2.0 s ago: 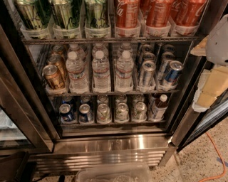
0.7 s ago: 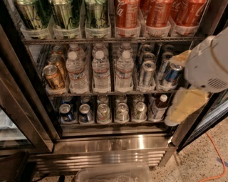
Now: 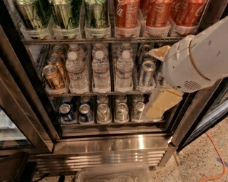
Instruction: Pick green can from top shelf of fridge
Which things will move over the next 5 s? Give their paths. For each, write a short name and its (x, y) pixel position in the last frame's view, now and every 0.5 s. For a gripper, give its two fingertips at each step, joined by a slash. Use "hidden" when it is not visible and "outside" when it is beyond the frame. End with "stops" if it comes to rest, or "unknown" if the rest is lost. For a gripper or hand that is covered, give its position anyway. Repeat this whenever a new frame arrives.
robot gripper: (143, 118)/(149, 52) (138, 118)/(149, 54) (133, 119)/(149, 57) (106, 104)/(131, 47) (84, 86)/(115, 34) (80, 84)/(113, 33) (67, 82)/(104, 33) (63, 73)/(107, 31) (58, 64)/(110, 28) (57, 56)/(116, 25) (63, 52)/(125, 20)

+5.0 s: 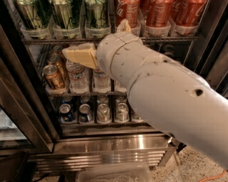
robot gripper: (63, 52)/(125, 20) (55, 44)/(119, 14) (54, 37)/(112, 9) (57, 30)/(106, 6) (56, 24)/(104, 2) (58, 21)/(106, 1) (62, 20)/(110, 1) (66, 19)/(111, 3) (71, 17)/(113, 3) (75, 16)/(114, 4) (77, 15)/(113, 4)

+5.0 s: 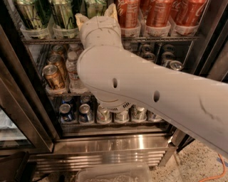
green soda can: (97, 17) (97, 17) (97, 17) (97, 17) (96, 16) (95, 16) (95, 16) (94, 9) (94, 3) hidden hidden
robot gripper: (77, 15)/(113, 4) (76, 14)/(111, 4) (76, 15)/(111, 5) (79, 14)/(111, 5) (80, 13)/(110, 5) (80, 13)/(109, 4) (80, 14)/(108, 4) (79, 6)/(108, 1) (78, 0)/(108, 0) (86, 0)/(118, 0) (97, 2)/(131, 0)

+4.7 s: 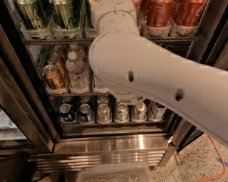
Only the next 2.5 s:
green soda can: hidden (126, 9) (130, 22) (128, 36) (124, 37) (122, 71)
robot gripper: (90, 0)/(122, 0) (101, 3)/(135, 0) (111, 21)/(144, 13) (111, 38)/(143, 26) (107, 38)/(139, 27) (107, 73)/(135, 60)

